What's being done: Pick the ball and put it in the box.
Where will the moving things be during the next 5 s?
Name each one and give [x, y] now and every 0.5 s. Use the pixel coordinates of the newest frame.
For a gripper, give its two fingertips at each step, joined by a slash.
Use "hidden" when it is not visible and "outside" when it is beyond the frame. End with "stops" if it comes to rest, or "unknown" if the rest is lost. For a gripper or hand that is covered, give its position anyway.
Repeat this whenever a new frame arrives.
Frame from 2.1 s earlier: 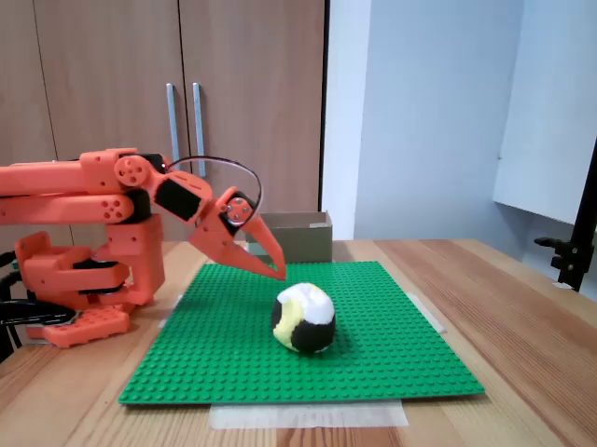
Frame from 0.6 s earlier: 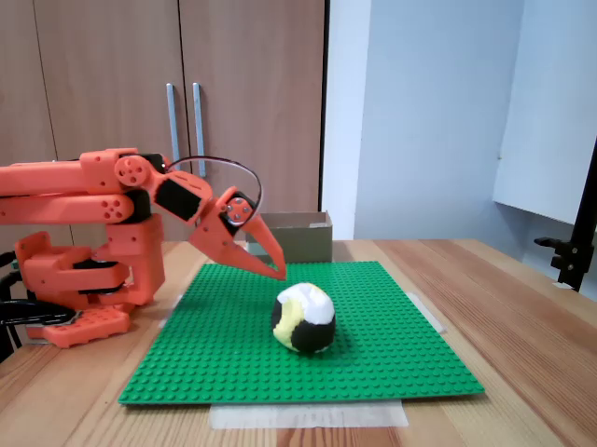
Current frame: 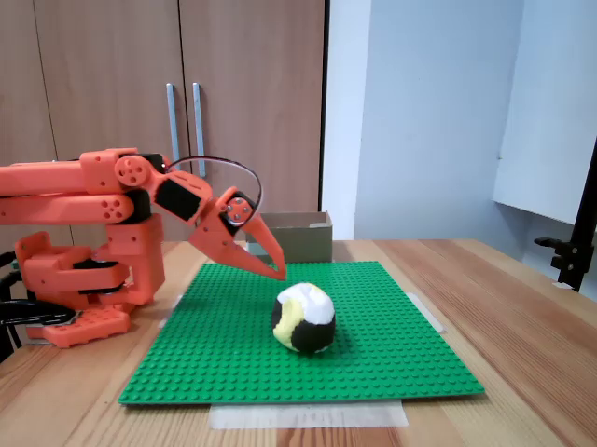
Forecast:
gripper: [288, 290]/[288, 290] [288, 290]/[288, 290] [288, 290]/[288, 290] [288, 290]/[288, 290] [288, 290]/[288, 290] [291, 282]/[291, 282] [306, 239]/[306, 239] [340, 215]/[340, 215] [336, 220]/[336, 220] [324, 234]/[324, 233] [305, 256]/[318, 239]

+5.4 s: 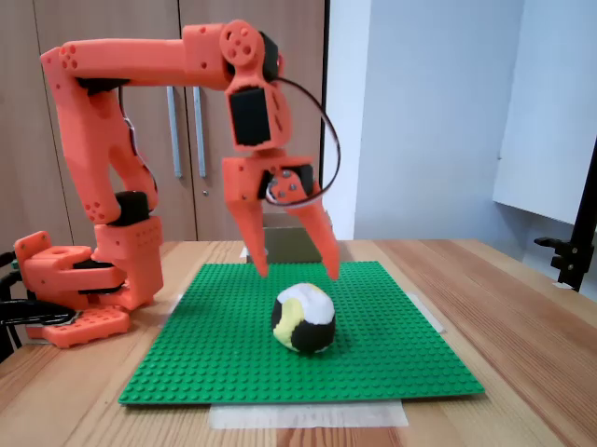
black, white and yellow soft ball: [304, 318] [304, 318] [304, 318] [304, 318] [304, 318] [304, 318] [307, 308] [314, 275] [326, 228] [337, 182] [313, 171]
gripper: [291, 281]/[310, 260] [295, 296]/[315, 272] [296, 309]/[316, 283] [300, 318]/[316, 291] [303, 319]/[315, 296] [305, 319]/[315, 298] [317, 311]/[321, 301] [335, 281]/[337, 276] [358, 229]/[358, 227] [350, 174]/[349, 173] [323, 155]/[321, 155]

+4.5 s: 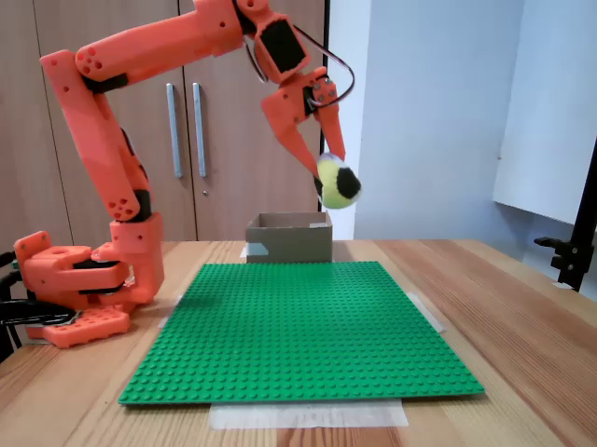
black, white and yellow soft ball: [337, 182] [313, 171] [290, 161] [290, 178] [290, 195] [290, 212] [290, 218] [291, 224] [291, 228] [292, 232] [292, 235]
gripper: [350, 174]/[349, 173] [323, 155]/[321, 155] [302, 153]/[299, 153] [298, 165]/[296, 165] [302, 188]/[300, 188] [299, 208]/[298, 207] [299, 219]/[297, 219] [302, 217]/[300, 216] [300, 208]/[287, 203] [298, 178]/[284, 175] [306, 168]/[301, 167]

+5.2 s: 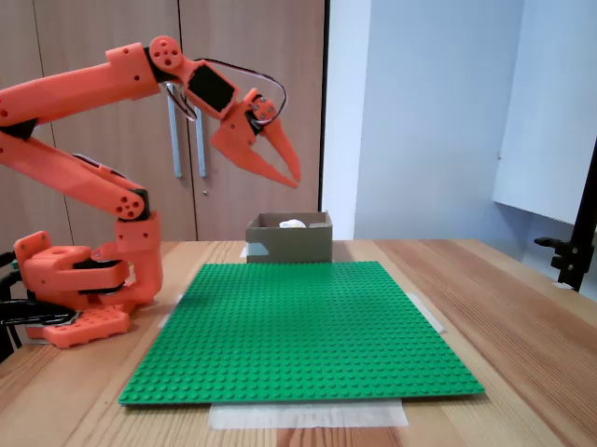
gripper: [311, 169]/[310, 169] [302, 206]/[302, 206] [293, 244]/[293, 244] [288, 285]/[288, 285] [286, 294]/[286, 294] stops

